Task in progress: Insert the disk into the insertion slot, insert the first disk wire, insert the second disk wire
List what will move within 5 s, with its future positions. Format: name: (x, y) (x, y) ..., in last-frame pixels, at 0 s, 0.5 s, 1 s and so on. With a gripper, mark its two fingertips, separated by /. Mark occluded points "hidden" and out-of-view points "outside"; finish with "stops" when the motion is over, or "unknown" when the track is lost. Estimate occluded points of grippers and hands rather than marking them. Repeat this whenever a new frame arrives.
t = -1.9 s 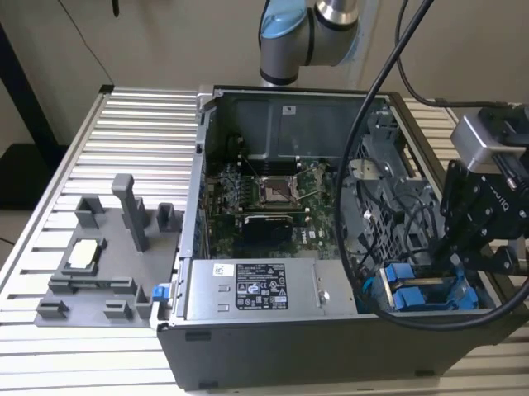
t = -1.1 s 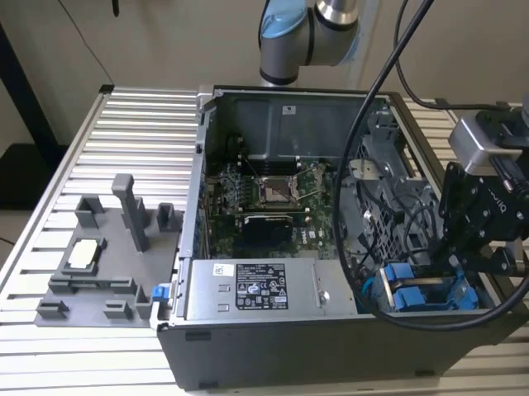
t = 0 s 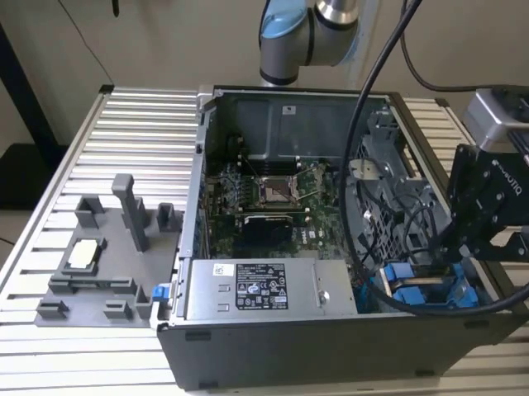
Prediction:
gripper: (428, 240)/(432, 251) (437, 229)/(442, 240) (440, 226)/(445, 236) (438, 221)/(442, 231) (433, 213)/(438, 223) (433, 214)/(437, 224) (423, 213)/(428, 223) (409, 212)/(413, 221) (395, 209)/(399, 219) (383, 207)/(386, 217) (381, 206)/(384, 215)

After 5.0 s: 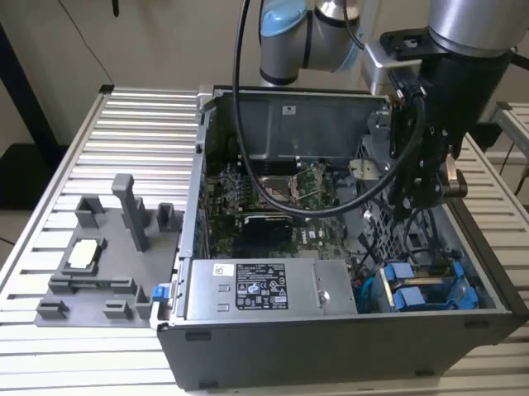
gripper: (381, 206)/(384, 215) (379, 208)/(383, 217) (378, 210)/(382, 219) (378, 213)/(382, 221) (377, 214)/(382, 223) (377, 215)/(381, 223) (377, 215)/(381, 223) (378, 217)/(380, 221) (378, 217)/(380, 221) (378, 217)/(380, 221) (381, 223)/(382, 226)

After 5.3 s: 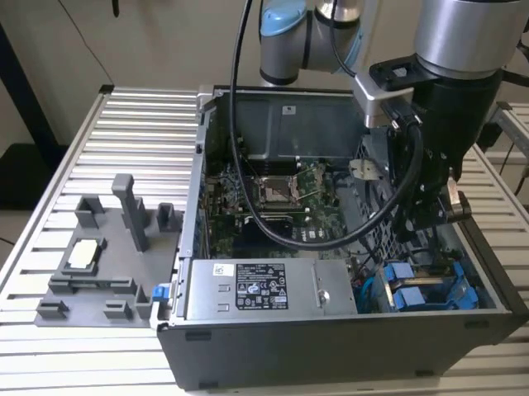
black disk cable: (381, 208) (385, 210) (389, 213) (393, 214) stops
gripper: (383, 228)/(385, 231) (388, 236)/(390, 240) (394, 239)/(396, 242) (401, 240)/(403, 244) (407, 243)/(409, 246) (410, 243)/(412, 247) (410, 244)/(412, 247) (407, 243)/(409, 246) (404, 237)/(405, 240) (403, 238)/(405, 241) (402, 241)/(404, 245)

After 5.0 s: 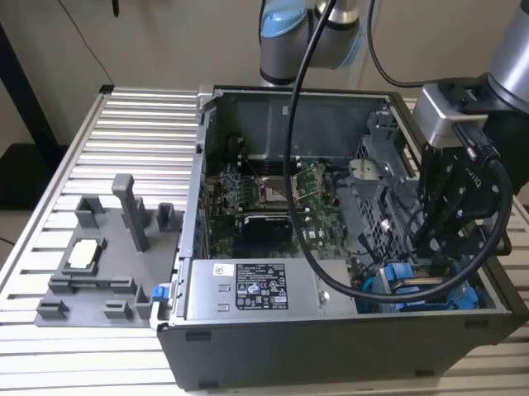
gripper: (402, 241)/(404, 245) (403, 246)/(405, 250) (405, 248)/(406, 251) (407, 246)/(408, 250) (407, 246)/(408, 250) (408, 247)/(409, 251) (407, 248)/(409, 252) (407, 250)/(408, 253) stops

